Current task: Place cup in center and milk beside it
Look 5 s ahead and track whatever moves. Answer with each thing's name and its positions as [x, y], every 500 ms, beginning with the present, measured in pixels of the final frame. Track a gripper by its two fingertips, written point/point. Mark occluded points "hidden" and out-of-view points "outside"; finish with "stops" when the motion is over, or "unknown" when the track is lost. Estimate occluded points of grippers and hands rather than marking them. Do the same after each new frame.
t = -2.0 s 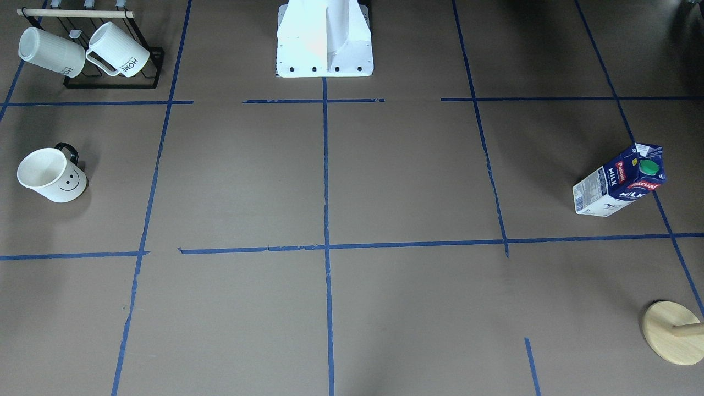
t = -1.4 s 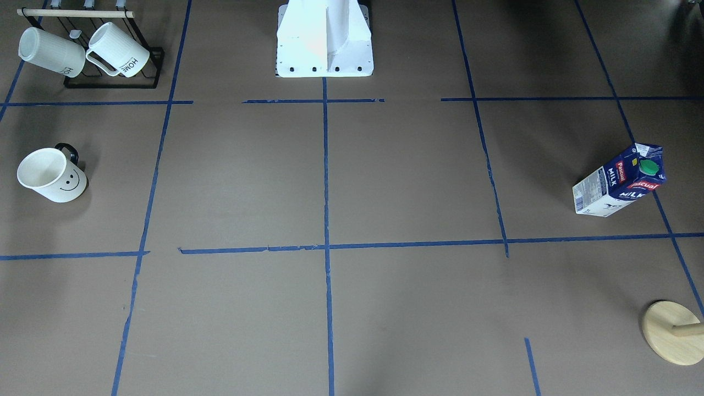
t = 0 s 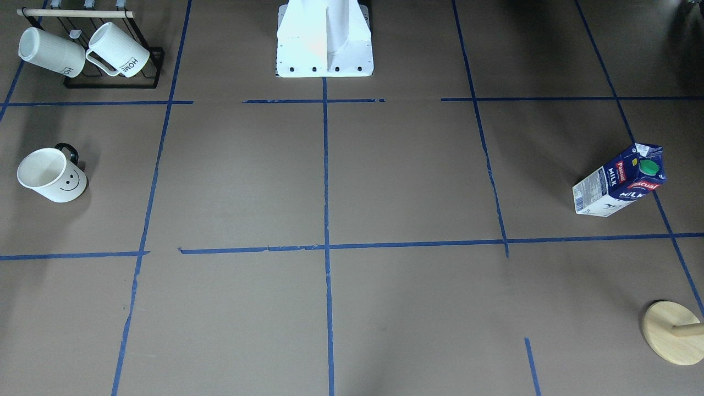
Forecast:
white mug with black handle: [53, 174] [53, 174] [54, 174] [110, 175] [167, 177] [251, 199] [308, 215] stops
robot's left gripper: outside outside outside outside outside outside outside outside/[664, 155] [675, 164]/[631, 163] [662, 175]/[619, 172] [663, 178]/[620, 176]
robot's right gripper: outside [32, 162]/outside [43, 173]/[6, 177] [40, 180]/[33, 181] [151, 183]/[149, 184] [274, 199]/[271, 199] [291, 213]/[288, 212] [281, 209]/[248, 206] [222, 203]/[181, 202] stops

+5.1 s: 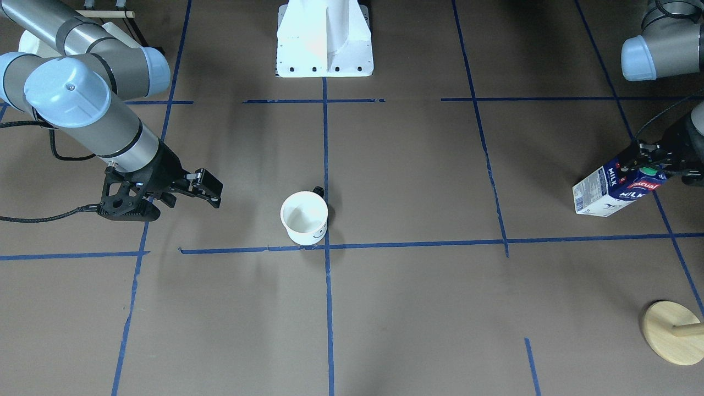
blue and white milk carton: [619, 181] [565, 187] [510, 193] [418, 195] [364, 199] [353, 204] stops
robot's left gripper: [661, 178]/[620, 176] [643, 179]/[624, 178] [566, 189]/[546, 188] [427, 189]/[408, 189] [372, 197]/[352, 197] [370, 199]/[340, 200] [399, 199]/[348, 200] [534, 210]/[483, 209] outside/[686, 201] outside outside
robot's right gripper: [218, 204]/[177, 204] [210, 205]/[168, 205] [145, 203]/[103, 205] [114, 201]/[71, 205] [111, 200]/[68, 203] [111, 201]/[68, 204] [112, 203]/[69, 206] [67, 208]/[23, 212] outside outside outside

